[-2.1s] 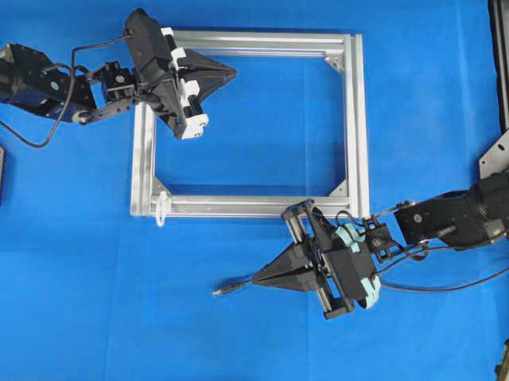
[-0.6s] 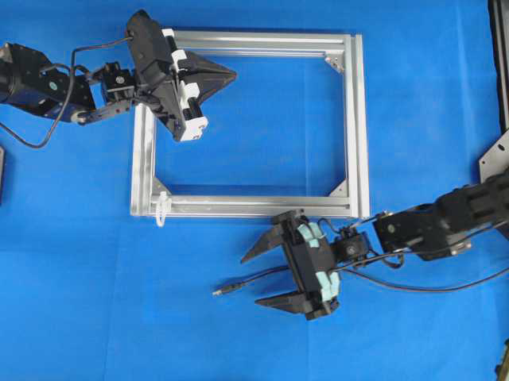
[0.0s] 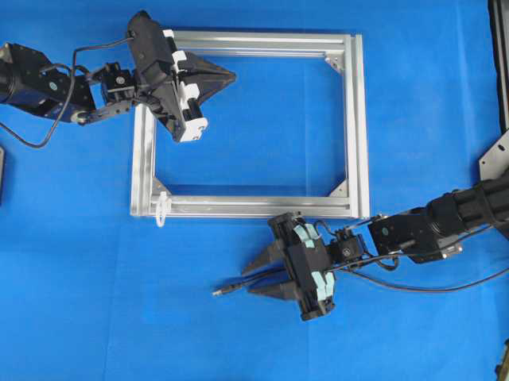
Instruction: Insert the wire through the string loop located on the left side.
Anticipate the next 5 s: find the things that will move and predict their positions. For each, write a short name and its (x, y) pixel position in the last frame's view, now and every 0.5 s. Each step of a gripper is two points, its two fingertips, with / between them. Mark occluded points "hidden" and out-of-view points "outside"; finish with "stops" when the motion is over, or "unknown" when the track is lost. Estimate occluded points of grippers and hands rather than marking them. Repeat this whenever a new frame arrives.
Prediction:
black wire with plug: (362, 277) (361, 275) (361, 273) (360, 272) (360, 272) (360, 267) (360, 246) (360, 228) (346, 237) (342, 240) (340, 242)
robot's right gripper: (251, 296)/(245, 277) (250, 285)/(249, 284) (253, 283)/(252, 282) (255, 282)/(255, 281) (255, 282)/(255, 281) (255, 282)/(255, 281) (251, 237)/(251, 236) (251, 203)/(251, 202) (223, 205)/(223, 204) (206, 207)/(206, 206) (206, 207)/(206, 206)

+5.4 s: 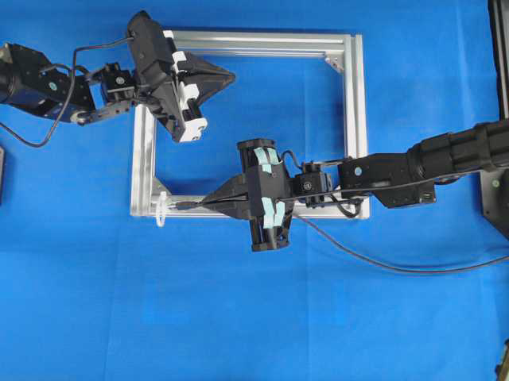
black wire with plug: (338, 243) (338, 243) (337, 243) (336, 243) (326, 242) (317, 243) stops
robot's left gripper: (234, 76)/(235, 79) (234, 76)/(235, 79) (234, 76)/(235, 79) (234, 76)/(235, 79) (234, 76)/(235, 79) (234, 76)/(235, 79) (234, 76)/(235, 79) (201, 81)/(202, 84) (136, 92)/(137, 96) (124, 95)/(125, 99) (131, 182)/(130, 186)
robot's right gripper: (206, 207)/(206, 206) (206, 207)/(206, 206) (206, 208)/(206, 207) (204, 208)/(204, 207) (184, 209)/(184, 208) (165, 212)/(164, 211) stops

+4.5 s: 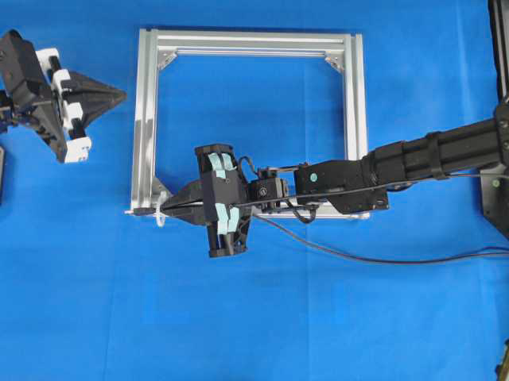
robot's left gripper: (123, 94)/(124, 98) (131, 180)/(131, 184) (128, 210)/(127, 213) (132, 204)/(129, 218) (136, 185)/(124, 238) (152, 191)/(142, 242) (154, 191)/(144, 241) (153, 195)/(145, 238) (151, 211)/(150, 218) stops
robot's right gripper: (163, 212)/(163, 211) (163, 212)/(163, 211) (163, 212)/(163, 211) (163, 211)/(163, 210) (163, 212)/(163, 211) (163, 212)/(163, 211) (163, 212)/(163, 211) (163, 212)/(163, 211) (165, 213)/(164, 212) (165, 218)/(164, 208) (166, 243)/(163, 190)

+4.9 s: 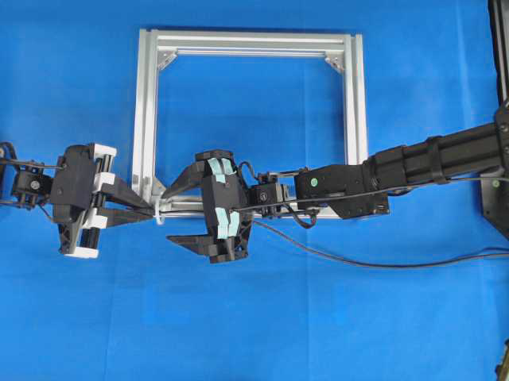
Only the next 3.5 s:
black wire with plug: (315, 249) (300, 249) (276, 250) (260, 240) (258, 240) (261, 241) (274, 244) (274, 244)
robot's left gripper: (151, 211)/(150, 218) (119, 206)/(117, 214) (66, 197)/(64, 205) (28, 187)/(25, 196) (26, 186)/(23, 195) (29, 174)/(21, 199) (34, 154)/(19, 205) (35, 150)/(20, 202)
robot's right gripper: (166, 243)/(164, 190) (172, 240)/(171, 187) (174, 239)/(172, 186) (174, 240)/(172, 187) (174, 240)/(172, 187) (175, 239)/(173, 187) (174, 240)/(172, 187) (165, 212)/(166, 154)

